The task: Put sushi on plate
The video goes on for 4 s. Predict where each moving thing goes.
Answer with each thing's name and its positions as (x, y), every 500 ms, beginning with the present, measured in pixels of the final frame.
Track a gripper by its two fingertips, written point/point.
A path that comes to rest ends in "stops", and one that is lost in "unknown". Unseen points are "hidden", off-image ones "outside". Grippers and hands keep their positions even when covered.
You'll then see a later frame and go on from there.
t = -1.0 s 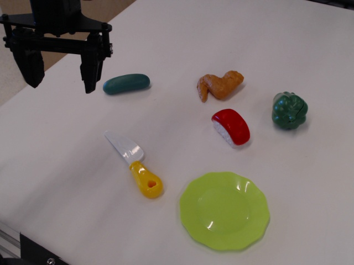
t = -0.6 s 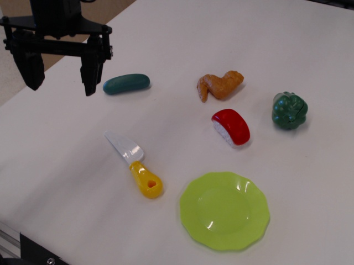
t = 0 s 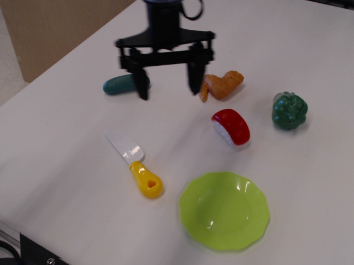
red and white toy sushi: (231, 128) (231, 128) (230, 128) (229, 129) (223, 131) (209, 150) (197, 177) (202, 192) (207, 207)
black robot gripper: (144, 99)/(195, 94) (200, 114)/(244, 106) (209, 126)/(251, 119) (207, 132)/(244, 125) (207, 135)/(236, 130) (192, 153)/(224, 151) (177, 179)/(214, 180) (176, 184)/(223, 187) (176, 188)/(232, 194)

